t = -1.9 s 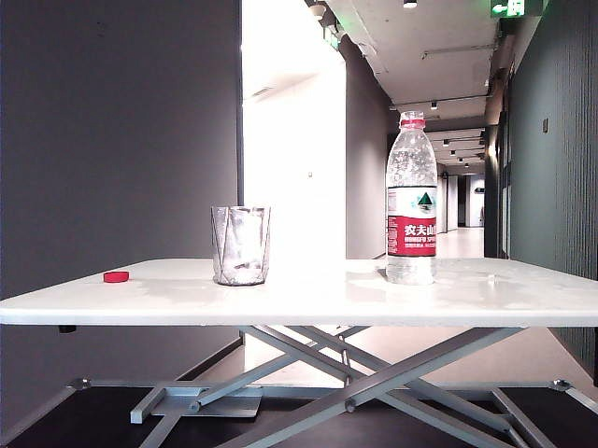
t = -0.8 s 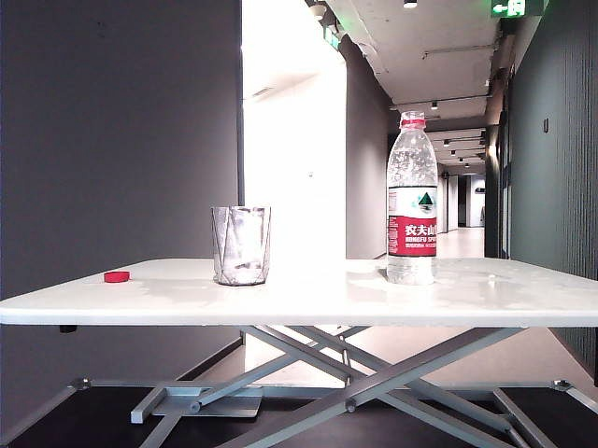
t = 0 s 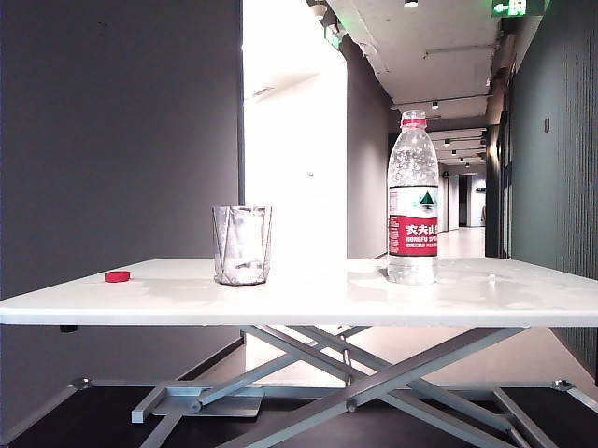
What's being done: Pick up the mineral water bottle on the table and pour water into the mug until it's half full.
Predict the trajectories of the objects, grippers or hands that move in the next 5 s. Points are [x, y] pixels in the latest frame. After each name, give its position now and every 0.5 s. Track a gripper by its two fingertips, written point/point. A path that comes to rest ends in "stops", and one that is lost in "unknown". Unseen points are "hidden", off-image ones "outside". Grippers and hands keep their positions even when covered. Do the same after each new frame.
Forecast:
robot's right gripper: outside [552, 118]/outside [465, 146]/[521, 145] [409, 180]/[449, 180] [391, 217]/[427, 216] [383, 221]/[418, 219] [378, 219]/[413, 218] [378, 225]/[413, 224] [383, 223]/[407, 222] [384, 223]/[403, 222] [387, 218]/[401, 218]

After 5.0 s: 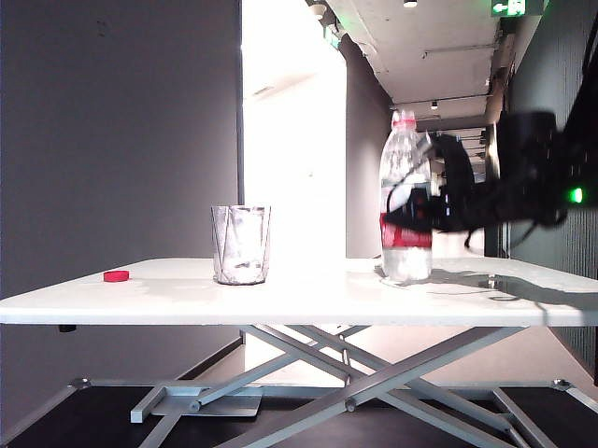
clear water bottle with red label: [406, 197] [374, 185] [340, 170] [333, 190] [335, 199] [341, 203] [340, 201] [337, 190] [338, 184] stops
robot's right gripper: [387, 218]/[401, 218] [361, 192]/[376, 189] [335, 191]/[350, 182] [342, 212]/[354, 198] [343, 237]/[350, 219] [357, 234]/[360, 214] [354, 220]/[354, 199] [354, 207]/[353, 186] [355, 199]/[353, 178] stops

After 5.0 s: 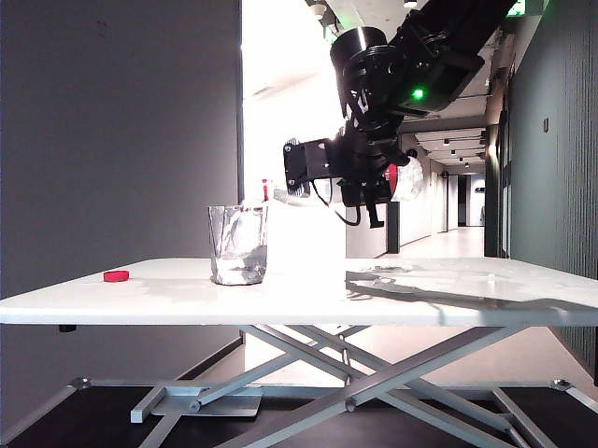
clear water bottle with red label: [341, 184] [340, 181] [328, 189] [345, 170] [348, 176] [340, 200] stops
robot's right gripper: [359, 198]/[355, 177] [359, 195]/[356, 174] [338, 215]/[346, 196] [321, 201]/[338, 197] [322, 218]/[337, 218] [316, 218]/[337, 217] [327, 210]/[354, 213] [386, 168]/[402, 173] [508, 55]/[508, 55] outside outside

